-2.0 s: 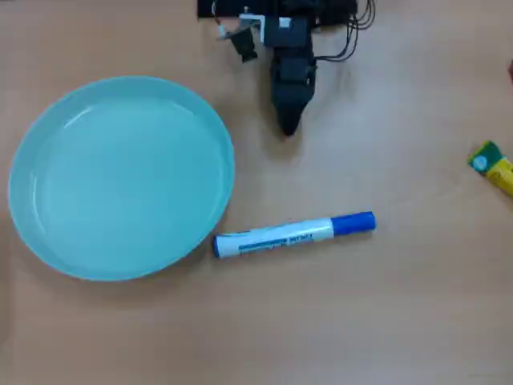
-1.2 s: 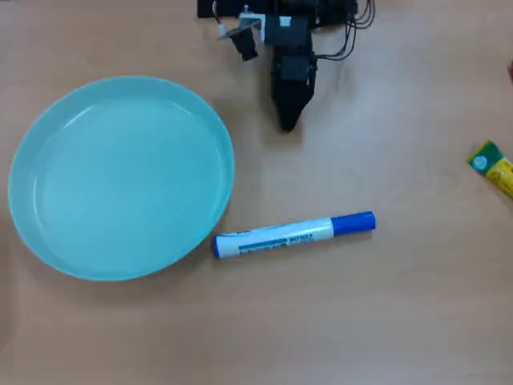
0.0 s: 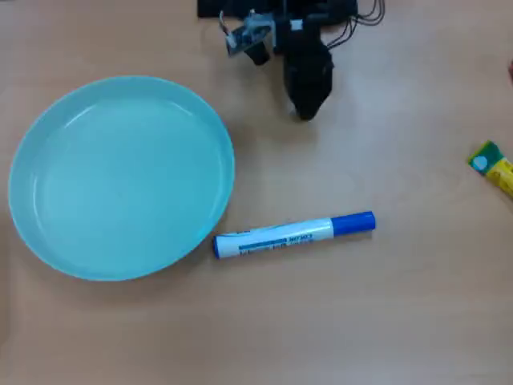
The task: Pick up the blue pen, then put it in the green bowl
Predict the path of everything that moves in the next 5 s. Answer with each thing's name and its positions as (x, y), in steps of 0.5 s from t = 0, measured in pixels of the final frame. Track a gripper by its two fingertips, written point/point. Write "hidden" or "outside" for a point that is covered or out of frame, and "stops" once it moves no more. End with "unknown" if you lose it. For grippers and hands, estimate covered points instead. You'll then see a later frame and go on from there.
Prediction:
blue and white marker pen: (294, 235) (294, 235) (294, 235) (294, 235) (294, 235) (294, 235) (294, 235) (296, 227) (298, 220) (300, 220) (311, 207)
gripper: (306, 121)/(306, 120) (323, 119)/(323, 118) (339, 114)/(338, 111) (344, 140)/(342, 136) (325, 199)/(318, 176) (310, 237)/(303, 198) (303, 250)/(296, 211) (303, 262)/(295, 223) (295, 232)/(294, 228) (298, 232)/(298, 228) (306, 215)/(306, 211)

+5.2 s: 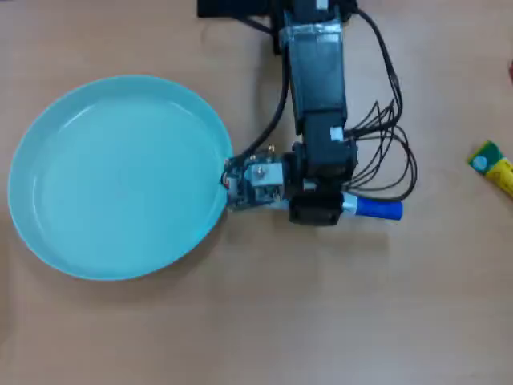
blue and white marker pen: (316, 201) (292, 156) (268, 110) (220, 85) (193, 84) (177, 94) (173, 120) (174, 135) (158, 149) (120, 175) (104, 182)
gripper: (311, 214)/(311, 210) (313, 176)/(314, 172) (264, 131)/(266, 128) (201, 103)/(205, 101) (175, 108)/(179, 107) (163, 120)/(167, 119) (163, 143)/(167, 142) (165, 157)/(169, 155) (161, 155)/(167, 153) (145, 165)/(168, 155) (131, 176)/(175, 156)

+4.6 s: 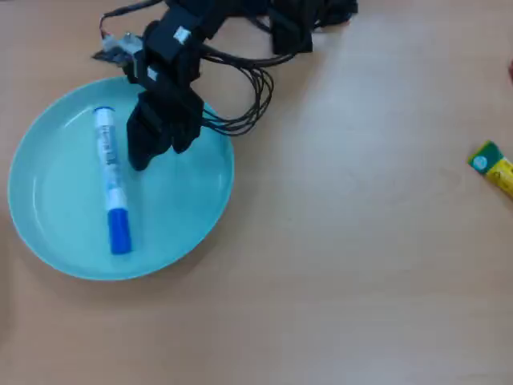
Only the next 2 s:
blue and white marker pen: (112, 180) (101, 183) (100, 183) (89, 186) (90, 185)
gripper: (139, 167)/(169, 154) (135, 178)/(179, 157) (217, 152)/(245, 142) (287, 127)/(296, 114) (286, 141)/(289, 133)

